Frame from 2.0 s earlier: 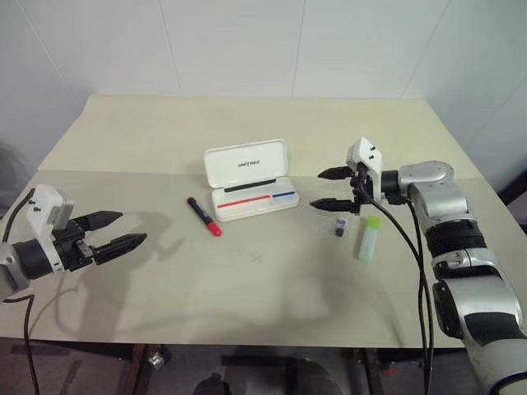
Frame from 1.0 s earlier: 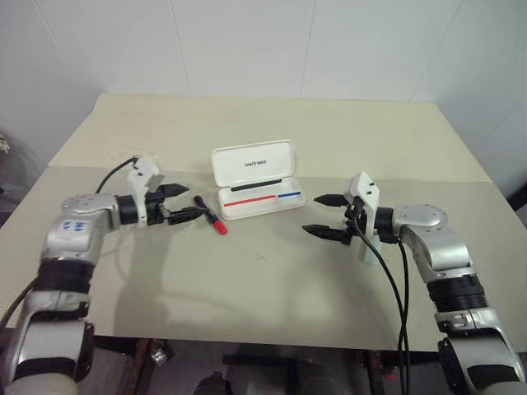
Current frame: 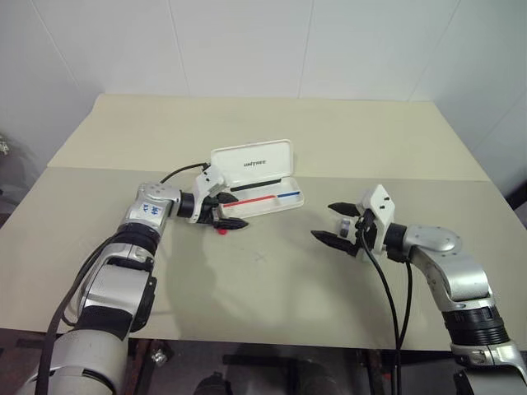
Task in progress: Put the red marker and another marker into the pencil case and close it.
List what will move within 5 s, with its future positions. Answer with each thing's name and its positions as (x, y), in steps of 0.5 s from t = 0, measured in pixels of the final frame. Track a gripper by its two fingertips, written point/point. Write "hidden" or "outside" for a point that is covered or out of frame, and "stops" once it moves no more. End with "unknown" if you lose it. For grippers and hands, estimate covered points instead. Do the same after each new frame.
white pencil case: (258, 179) (259, 182) (258, 182) (258, 182) (255, 181) (243, 173) (244, 167) (263, 186) (276, 212) (289, 232) (287, 249)
left gripper: (239, 200)/(249, 224) (241, 198)/(249, 225) (242, 204)/(249, 227) (243, 211)/(248, 229) (241, 213)/(244, 223) (232, 206)/(235, 212) (231, 200)/(234, 206) (242, 223)/(244, 230) (254, 250)/(255, 257) (266, 272)/(266, 279) (264, 288)/(264, 296)
right gripper: (328, 206)/(310, 232) (333, 205)/(315, 230) (333, 203)/(315, 228) (334, 201)/(315, 226) (335, 199)/(316, 224) (336, 196)/(318, 221) (338, 188)/(320, 215) (347, 193)/(335, 223) (352, 206)/(346, 240) (349, 220)/(345, 256) (346, 214)/(340, 248)

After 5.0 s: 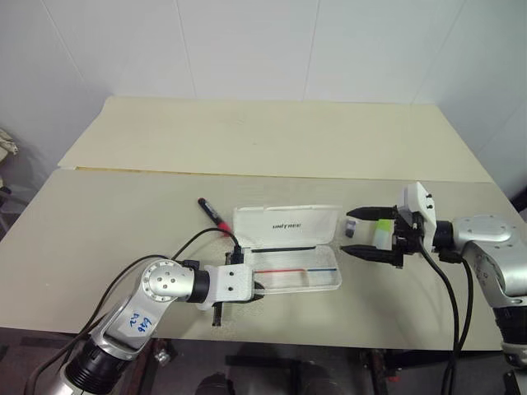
black marker with red cap: (215, 217) (214, 217) (214, 217) (214, 217) (214, 217) (214, 217) (214, 217) (215, 215) (216, 213) (208, 219) (202, 222)
left gripper: (264, 288)/(264, 296) (265, 264)/(265, 304) (237, 230)/(250, 263) (163, 180)/(205, 183) (151, 185)/(195, 182) (160, 199)/(201, 195) (169, 203)/(207, 199) (176, 200)/(211, 197) (183, 197)/(215, 195) (190, 192)/(211, 191) (197, 183)/(209, 183)
right gripper: (346, 214)/(340, 248) (345, 207)/(339, 240) (343, 199)/(337, 232) (334, 192)/(329, 225) (329, 185)/(323, 218) (331, 176)/(322, 207) (332, 176)/(324, 205) (335, 177)/(326, 206) (338, 178)/(329, 206) stops

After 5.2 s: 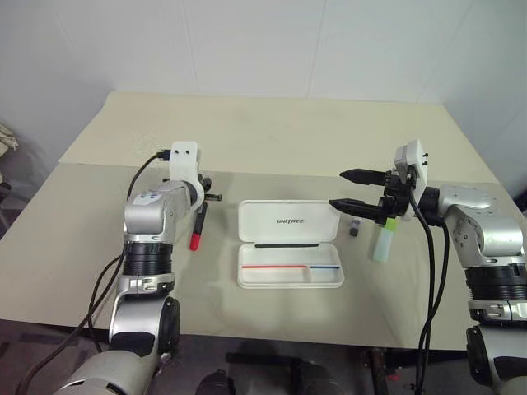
black marker with red cap: (199, 224) (198, 225) (197, 225) (193, 226) (185, 220) (187, 195) (227, 193) (263, 218) (272, 236) (282, 238) (281, 243)
left gripper: (200, 180)/(208, 180) (186, 190)/(205, 190) (178, 206)/(212, 206) (180, 212)/(206, 212) (181, 207)/(193, 208) (188, 180)/(199, 184) (236, 179)/(245, 187) (276, 208)/(282, 218) (286, 229)/(289, 240) (296, 229)/(300, 242) (296, 221)/(304, 243)
right gripper: (339, 174)/(329, 202) (341, 171)/(330, 198) (341, 171)/(330, 198) (342, 171)/(331, 198) (341, 171)/(331, 198) (340, 180)/(333, 211) (342, 197)/(340, 231) (346, 209)/(342, 243) (349, 216)/(341, 249) (355, 216)/(344, 248) (357, 212)/(342, 240)

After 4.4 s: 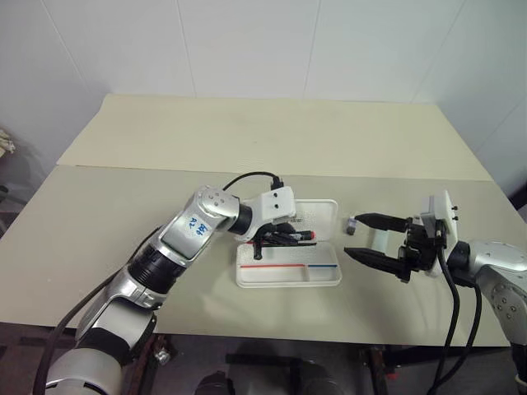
white pencil case: (288, 244) (288, 244) (287, 244) (287, 242) (287, 235) (284, 231) stops
black marker with red cap: (282, 237) (281, 242) (281, 247) (281, 248) (282, 244) (280, 242) stops
green highlighter: (380, 238) (380, 238) (380, 238) (379, 238) (378, 238) (376, 237) (374, 236) (376, 237) (376, 237) (376, 236) (370, 235)
left gripper: (296, 230)/(299, 242) (296, 223)/(303, 243) (296, 215)/(308, 244) (287, 213)/(301, 249) (257, 217)/(273, 258) (243, 213)/(261, 254) (242, 209)/(261, 250) (238, 204)/(256, 243) (233, 201)/(252, 239) (227, 199)/(247, 235) (226, 198)/(246, 235)
right gripper: (355, 217)/(344, 249) (356, 213)/(342, 242) (358, 208)/(340, 234) (360, 202)/(335, 220) (376, 198)/(345, 210) (385, 216)/(350, 223) (387, 230)/(350, 238) (376, 208)/(346, 220) (382, 216)/(351, 228) (387, 224)/(356, 235) (383, 232)/(355, 239)

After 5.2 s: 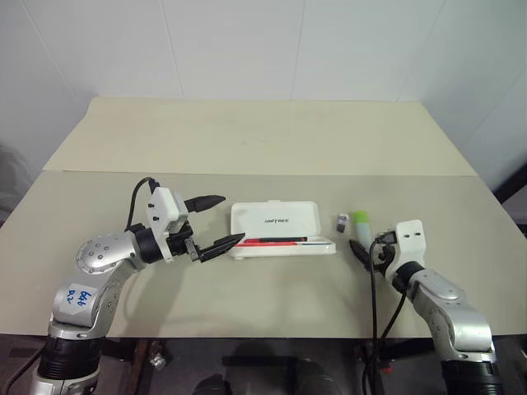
white pencil case: (278, 230) (279, 230) (281, 230) (281, 232) (282, 238) stops
green highlighter: (364, 234) (360, 193) (322, 198) (307, 232) (289, 261) (274, 270) (268, 268) (264, 266) (267, 268) (270, 271) (273, 273)
left gripper: (226, 198)/(245, 234) (226, 197)/(245, 233) (223, 199)/(243, 234) (220, 199)/(242, 234) (219, 199)/(241, 234) (218, 198)/(241, 232) (214, 210)/(236, 246) (203, 231)/(221, 272) (191, 233)/(207, 274) (178, 235)/(192, 277) (170, 236)/(182, 279)
right gripper: (375, 236)/(350, 240) (370, 198)/(352, 203) (332, 197)/(321, 209) (315, 226)/(307, 241) (295, 253)/(293, 270) (279, 261)/(279, 279) (273, 259)/(272, 277) (269, 257)/(269, 274) (270, 254)/(272, 279) (270, 252)/(275, 283) (270, 249)/(278, 285)

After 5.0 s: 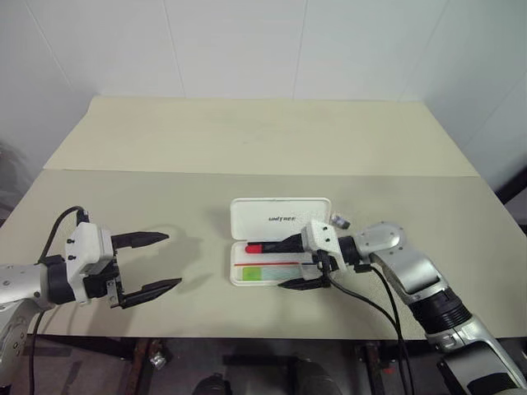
small purple and black eraser: (340, 221) (341, 221) (340, 221) (339, 221) (339, 219) (339, 218) (338, 220) (335, 227) (332, 234) (318, 261) (314, 269)
left gripper: (170, 236)/(182, 279) (175, 232)/(188, 274) (180, 228)/(192, 271) (184, 225)/(195, 268) (184, 225)/(195, 268) (184, 224)/(195, 267) (183, 231)/(192, 275) (183, 240)/(185, 287) (182, 250)/(179, 300) (177, 249)/(177, 297) (174, 249)/(176, 298)
right gripper: (270, 249)/(278, 285) (318, 212)/(311, 247) (330, 210)/(319, 240) (340, 208)/(325, 233) (339, 210)/(327, 227) (338, 211)/(329, 220) (337, 214)/(330, 223) (333, 221)/(328, 231) (329, 228)/(326, 240) (315, 254)/(313, 266) (306, 254)/(308, 275)

